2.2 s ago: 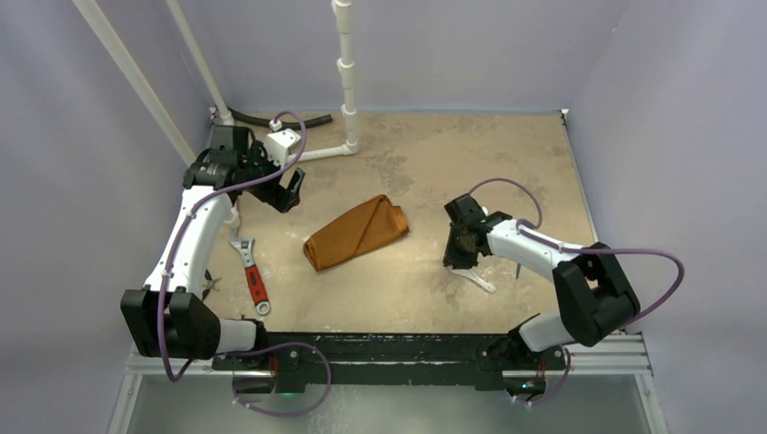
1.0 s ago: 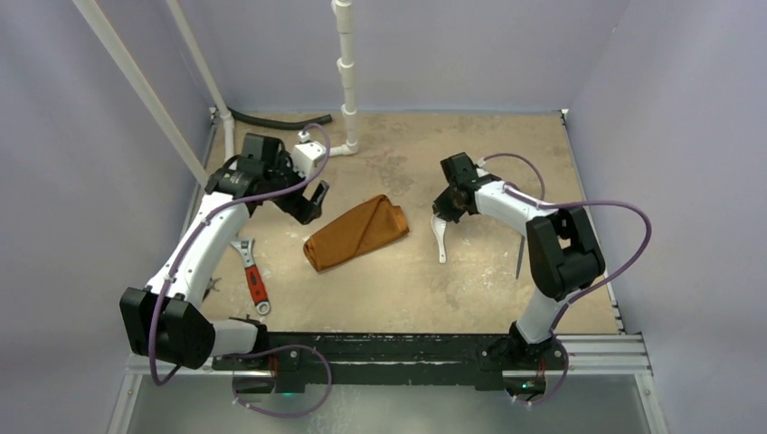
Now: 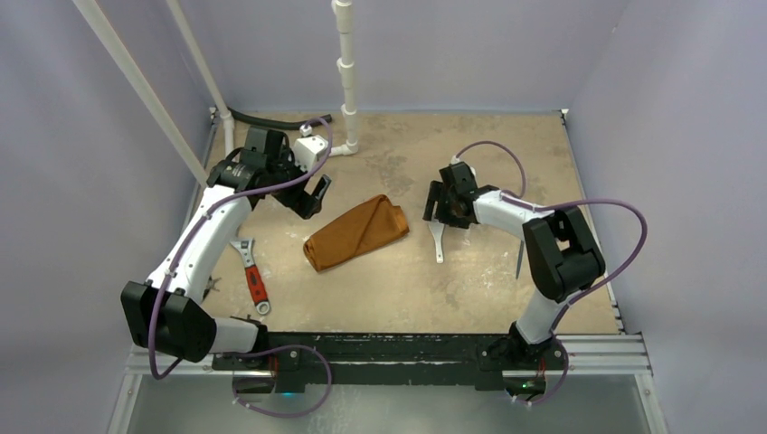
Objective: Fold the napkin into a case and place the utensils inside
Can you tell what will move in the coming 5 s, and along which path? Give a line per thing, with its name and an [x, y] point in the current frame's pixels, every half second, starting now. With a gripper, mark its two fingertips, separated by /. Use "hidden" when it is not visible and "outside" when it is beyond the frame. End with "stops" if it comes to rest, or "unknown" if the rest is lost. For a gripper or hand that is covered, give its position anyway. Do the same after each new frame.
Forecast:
white ceramic spoon: [437, 240] [387, 210] [337, 181] [331, 177] [333, 179] [336, 180] [340, 181] stops
left gripper: [320, 209]/[306, 219] [326, 209]/[312, 219] [331, 210]/[319, 218] [333, 202]/[322, 209] [335, 192]/[325, 198] [336, 183]/[328, 187] [338, 175]/[331, 178] [333, 172]/[326, 176] [322, 170]/[313, 174] [316, 162]/[304, 164] [316, 161]/[304, 164]
right gripper: [424, 219]/[445, 225] [431, 213]/[449, 220] [439, 207]/[452, 215] [441, 205]/[454, 215] [443, 203]/[455, 215] [445, 201]/[456, 215] [440, 199]/[453, 213] [401, 189]/[417, 200] [350, 182]/[367, 190] [333, 192]/[350, 199] [334, 192]/[349, 200]

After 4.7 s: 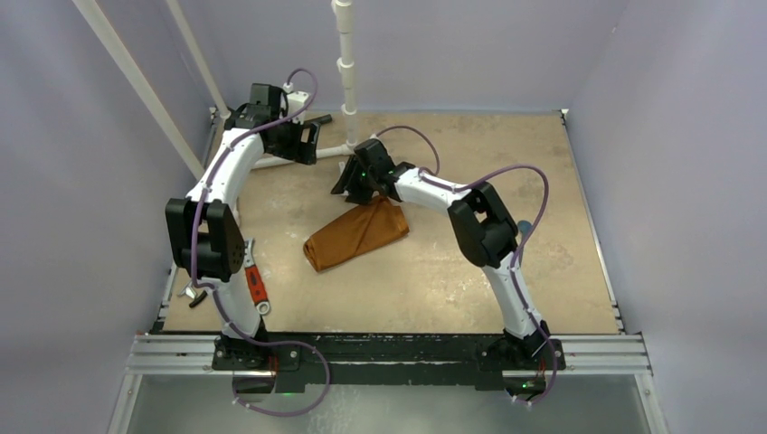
white ceramic spoon: [344, 181] [344, 181] [346, 180] [353, 177] [375, 184] [399, 204] [403, 226] [392, 229] [383, 232] [373, 235] [362, 237]
left gripper: [316, 162]/[304, 164] [316, 161]/[304, 164] [316, 164]/[304, 167] [315, 171]/[303, 173] [313, 196]/[300, 196] [311, 228]/[300, 229] [311, 244]/[303, 249] [308, 242]/[300, 246] [303, 238]/[295, 242] stops
right gripper: [332, 192]/[349, 200] [336, 193]/[350, 200] [344, 191]/[354, 198] [356, 187]/[364, 192] [386, 193]/[393, 196] [414, 210]/[421, 212] [418, 229]/[425, 228] [407, 232]/[414, 230] [397, 233]/[404, 232] [385, 235]/[392, 234] [375, 235]/[383, 233]

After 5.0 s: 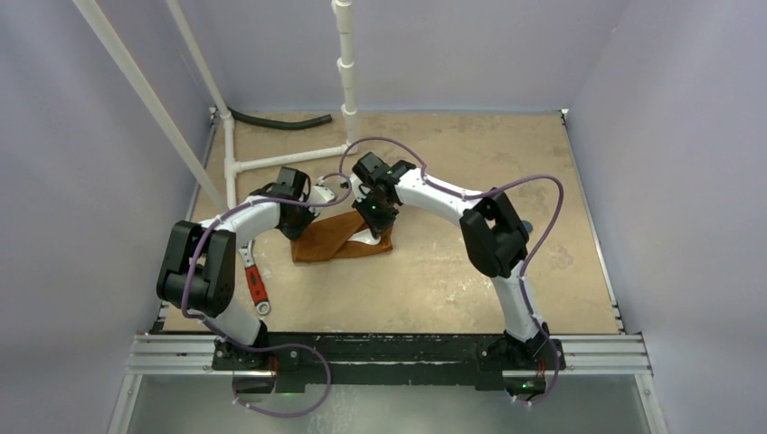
blue long-handled spoon: [521, 245] [521, 245] [521, 245] [521, 245] [520, 244] [518, 243] [514, 241] [504, 237] [474, 219] [425, 186] [376, 161]
left gripper: [300, 236]/[291, 240] [300, 239]/[293, 244] [300, 232]/[289, 240] [299, 215]/[287, 227] [297, 202]/[286, 214] [296, 197]/[285, 208] [296, 196]/[285, 207] [296, 195]/[285, 206] [301, 194]/[289, 203] [324, 185]/[305, 191] [362, 203]/[333, 205]
right gripper: [374, 236]/[381, 234] [398, 220]/[413, 217] [464, 197]/[482, 204] [495, 204]/[524, 226] [506, 213]/[533, 235] [503, 213]/[529, 235] [499, 215]/[524, 237] [498, 219]/[515, 234] [480, 210]/[489, 217] [430, 175]/[438, 182] [381, 152]/[387, 158]

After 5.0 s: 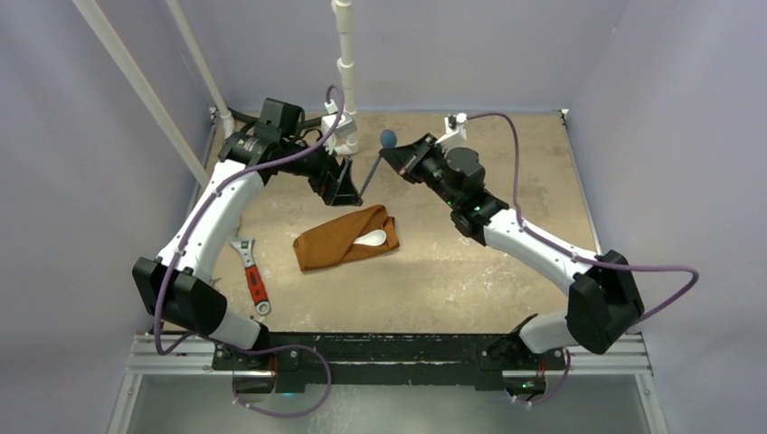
blue long-handled spoon: [376, 161] [360, 152] [335, 171] [333, 184] [333, 187] [335, 185] [366, 185] [398, 195] [419, 213] [421, 225] [406, 231]
left gripper: [362, 203]/[333, 205] [346, 199]/[328, 201] [311, 177]/[305, 177] [293, 167]/[288, 168] [288, 163]/[283, 165] [286, 166]/[280, 168] [299, 164]/[291, 167] [307, 181]/[297, 186] [306, 212]/[296, 222] [306, 230]/[295, 241] [306, 235]/[296, 246]
right gripper: [381, 152]/[387, 158] [363, 148]/[369, 155] [374, 157]/[399, 171] [358, 182]/[378, 194] [354, 191]/[366, 199] [359, 192]/[364, 198] [390, 192]/[394, 198] [421, 200]/[425, 207] [443, 216]/[447, 223] [445, 226]/[448, 233] [430, 229]/[433, 236]

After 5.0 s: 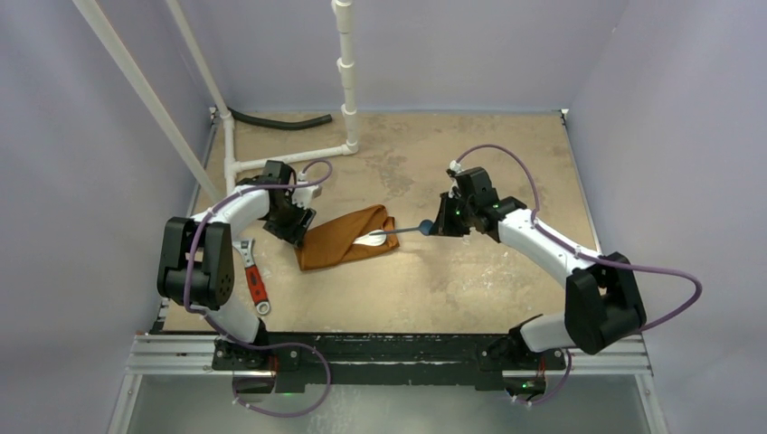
blue long-handled spoon: [405, 230] [397, 233] [388, 234] [378, 234] [365, 237] [358, 239] [365, 241] stops
left gripper: [306, 235]/[296, 246] [305, 238]/[296, 248] [304, 240]/[296, 249] [303, 242]/[296, 251] [303, 242]/[296, 251] [303, 239]/[294, 248] [302, 217]/[292, 230] [302, 206]/[292, 222] [303, 215]/[291, 230] [297, 212]/[248, 203] [296, 206]/[244, 198]
right gripper: [429, 228]/[433, 235] [420, 229]/[423, 236] [411, 228]/[413, 236] [401, 229]/[402, 236] [387, 228]/[389, 237] [384, 226]/[390, 235] [427, 203]/[441, 212] [471, 199]/[490, 208] [498, 215]/[518, 224] [489, 208]/[513, 217] [491, 205]/[515, 213]

